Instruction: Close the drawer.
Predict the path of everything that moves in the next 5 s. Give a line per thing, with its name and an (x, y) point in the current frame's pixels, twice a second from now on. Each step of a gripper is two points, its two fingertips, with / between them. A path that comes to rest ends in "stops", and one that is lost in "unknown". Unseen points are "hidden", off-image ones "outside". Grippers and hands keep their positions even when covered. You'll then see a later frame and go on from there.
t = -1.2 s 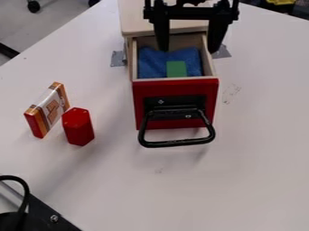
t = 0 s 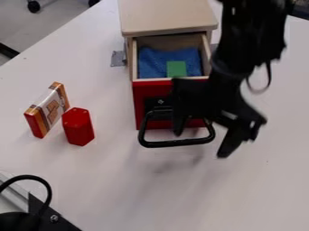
red wooden drawer with black handle: (174, 84) (174, 84) (173, 81) (172, 78) (170, 77) (170, 75) (171, 75) (171, 75) (172, 73) (174, 68) (174, 64)
black robot gripper: (177, 136)/(221, 157) (173, 160)/(210, 188) (167, 165)/(202, 193) (161, 166)/(195, 191) (158, 165)/(192, 189) (157, 165)/(192, 186) (160, 156)/(197, 175) (171, 147)/(209, 165) (185, 145)/(224, 161) (195, 144)/(232, 159) (200, 135)/(236, 149)

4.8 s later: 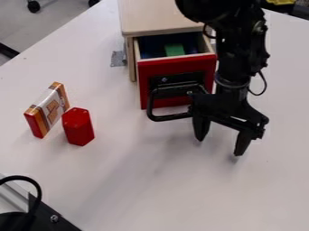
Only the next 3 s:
red wooden drawer with black handle: (175, 67) (174, 61) (172, 58) (171, 54) (170, 50) (169, 47) (169, 47)
black robot gripper: (200, 141)/(237, 155) (197, 129)/(233, 142) (187, 124)/(222, 139) (179, 117)/(214, 132) (174, 109)/(208, 122) (170, 102)/(204, 113) (170, 102)/(206, 111)

